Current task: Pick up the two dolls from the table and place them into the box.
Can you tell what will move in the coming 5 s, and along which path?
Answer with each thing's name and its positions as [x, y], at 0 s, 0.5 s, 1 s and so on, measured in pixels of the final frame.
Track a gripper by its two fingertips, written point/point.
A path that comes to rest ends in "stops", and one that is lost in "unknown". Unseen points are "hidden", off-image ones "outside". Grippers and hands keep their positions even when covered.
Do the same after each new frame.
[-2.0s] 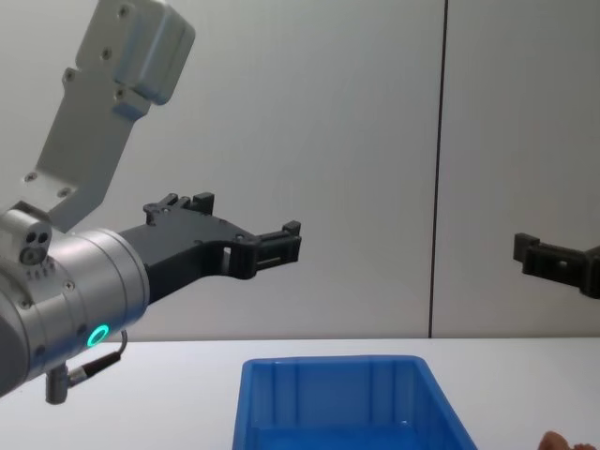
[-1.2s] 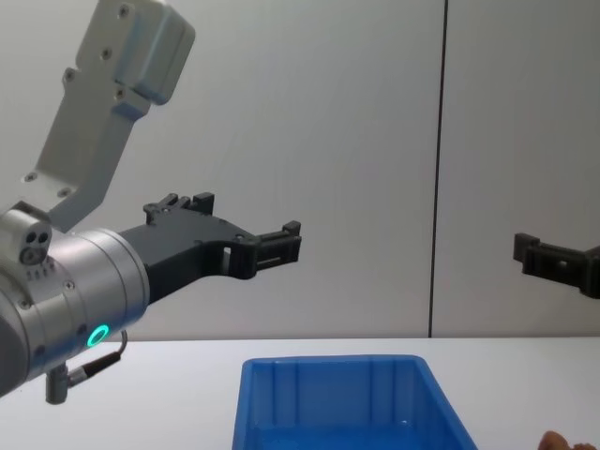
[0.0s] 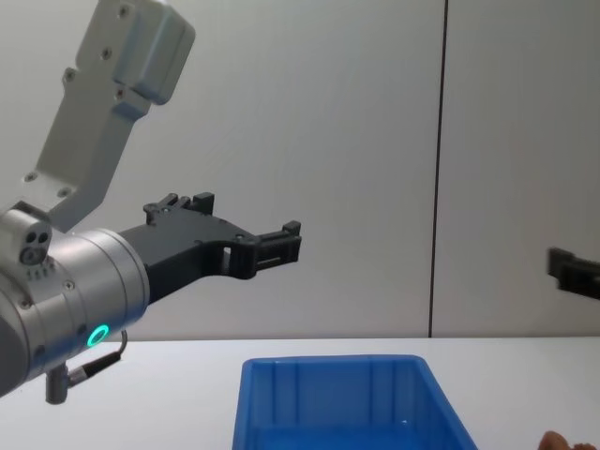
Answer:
pink toy pig: hidden hidden hidden hidden hidden hidden [597, 419] [592, 354] [578, 277] [507, 280] [436, 283]
robot's right gripper: [553, 272]/outside outside outside outside outside outside outside outside [581, 328]/outside [506, 279]/[530, 271] [423, 292]/[445, 284]

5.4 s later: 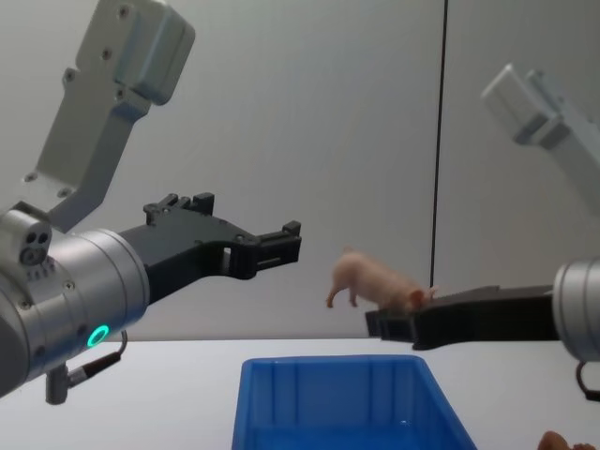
pink toy pig: [380, 286] [365, 438] stops
robot's right gripper: [376, 333]/[398, 326] [337, 360]/[387, 344] [352, 334]/[418, 314] [456, 291]/[524, 279] [558, 339]/outside outside outside outside outside outside outside

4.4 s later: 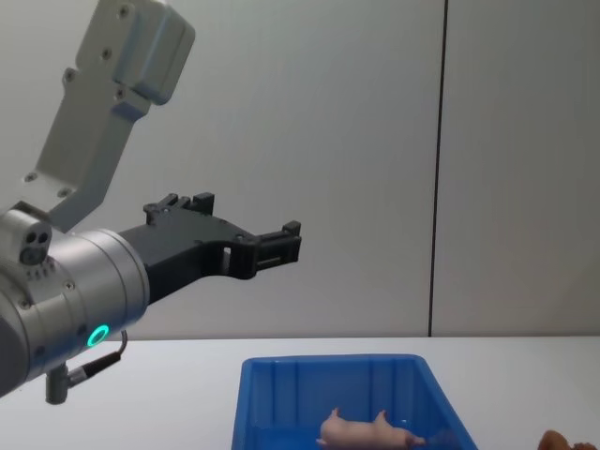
brown toy lion: [564, 444] [558, 442] [540, 415] [506, 352] [471, 288] [421, 320] [367, 376] [314, 432] [303, 443] stops
robot's left gripper: [210, 204]/[290, 233] [210, 204]/[290, 233] [210, 204]/[290, 233] [210, 204]/[290, 233] [210, 204]/[290, 233] [210, 204]/[290, 233] [210, 204]/[290, 233] [210, 204]/[290, 233] [210, 204]/[290, 233] [210, 204]/[290, 233] [201, 216]/[280, 244]
robot's right gripper: outside outside outside [528, 393]/[548, 385] [467, 326]/[486, 317] [403, 340]/[420, 331] [347, 378]/[385, 361] [326, 389]/[385, 364] [374, 330]/[432, 310] [479, 265]/[540, 261] [587, 224]/outside

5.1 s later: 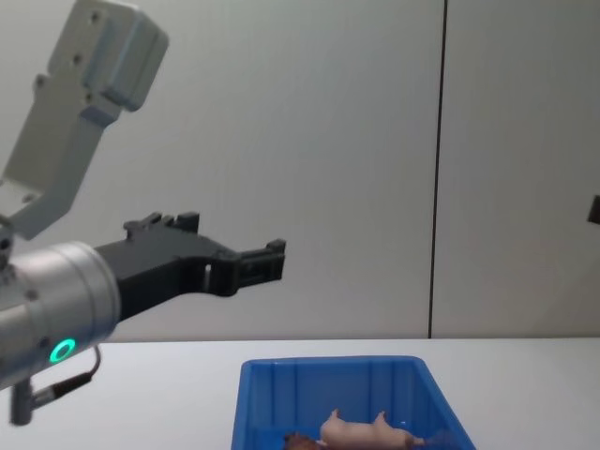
robot's left gripper: [193, 226]/[273, 254] [125, 304]/[207, 333] [79, 375]/[160, 408] [93, 415]/[170, 447] [90, 438]/outside outside outside outside outside outside [119, 390]/[155, 402]
robot's right gripper: [598, 220]/outside outside outside stops

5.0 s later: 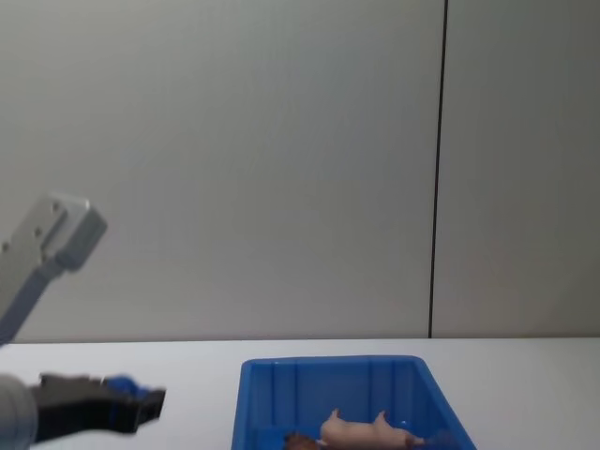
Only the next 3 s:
blue toy: [126, 398] [181, 300] [242, 305] [294, 319] [302, 380] [277, 443] [277, 443]
robot's left gripper: [119, 390]/[155, 402] [182, 293]/[210, 301] [259, 269]/[280, 275] [306, 310]/[322, 316] [306, 320]/[352, 339] [285, 297]/[349, 321] [227, 248]/[295, 269]

